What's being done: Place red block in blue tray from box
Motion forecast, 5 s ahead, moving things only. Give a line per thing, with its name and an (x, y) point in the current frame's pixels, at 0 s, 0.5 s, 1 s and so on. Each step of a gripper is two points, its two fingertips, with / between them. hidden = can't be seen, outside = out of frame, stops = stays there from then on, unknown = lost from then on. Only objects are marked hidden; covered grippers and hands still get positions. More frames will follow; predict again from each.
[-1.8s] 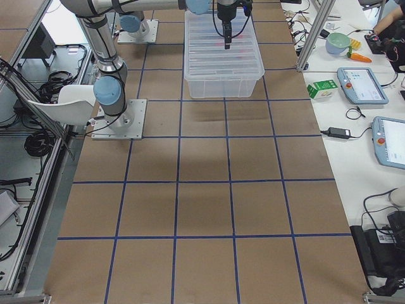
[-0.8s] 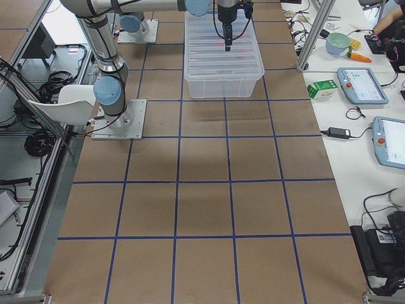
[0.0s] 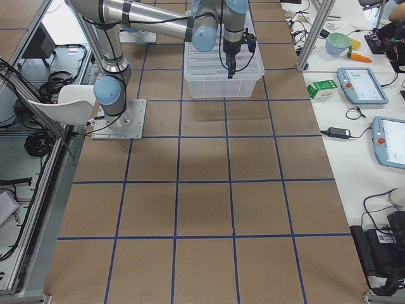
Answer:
clear plastic box lid: (222, 42) (222, 42) (222, 42) (222, 44) (222, 48) (223, 52) (223, 56) (223, 61) (223, 66) (223, 69) (223, 70)
robot's left gripper: outside outside outside outside outside outside outside outside outside outside outside/(212, 3)
robot's right gripper: (228, 64)/(230, 77) (229, 72)/(231, 85) (229, 74)/(231, 87) (233, 76)/(235, 89) (234, 84)/(236, 97) (233, 89)/(236, 103) (233, 94)/(237, 108) (233, 100)/(237, 114) (232, 107)/(235, 122) (233, 110)/(235, 125) (233, 110)/(235, 126)

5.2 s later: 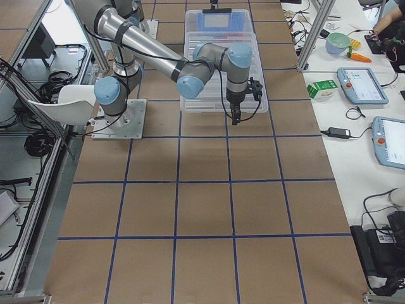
robot's left gripper: (211, 3)/(212, 9) (213, 14)/(214, 20) (216, 22)/(217, 29) (218, 29)/(219, 35) (218, 35)/(220, 41) (218, 38)/(219, 45) (217, 40)/(219, 46) (218, 41)/(219, 44) (222, 31)/(223, 34) (226, 7)/(227, 10) outside
robot's right gripper: (233, 108)/(235, 124) (227, 91)/(229, 107) (218, 70)/(219, 85) (228, 47)/(228, 61) (229, 37)/(229, 49) stops

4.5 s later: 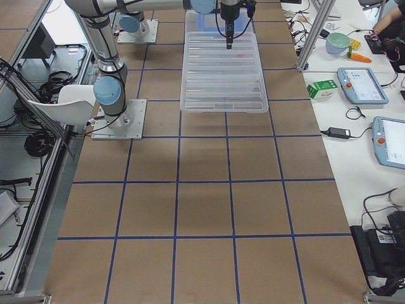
clear plastic box lid: (223, 70) (223, 70) (223, 70) (223, 70) (223, 70) (223, 70) (223, 70) (223, 70) (223, 70) (223, 66) (223, 61)
robot's left gripper: (226, 4)/(227, 7) outside outside (220, 6)/(221, 8) (219, 14)/(219, 17) (220, 18)/(220, 20) (219, 18)/(220, 21) (222, 11)/(223, 16) outside outside outside
robot's right gripper: (229, 36)/(229, 48) (229, 36)/(229, 48) (230, 35)/(230, 48) (230, 35)/(230, 48) (229, 36)/(229, 48) (229, 35)/(229, 48) (231, 38)/(231, 51) (234, 63)/(237, 78) (225, 103)/(228, 120) (224, 117)/(227, 133) (225, 110)/(228, 127)

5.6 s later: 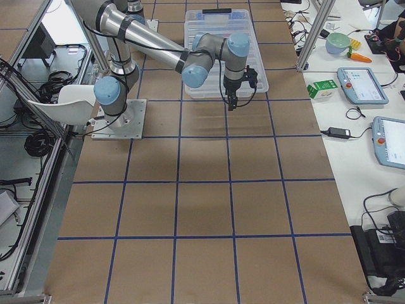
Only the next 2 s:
clear plastic box lid: (223, 54) (223, 49) (223, 44) stops
robot's right gripper: (228, 94)/(231, 109) (228, 83)/(230, 97) (228, 79)/(231, 93) (234, 67)/(237, 81) (225, 39)/(227, 52)

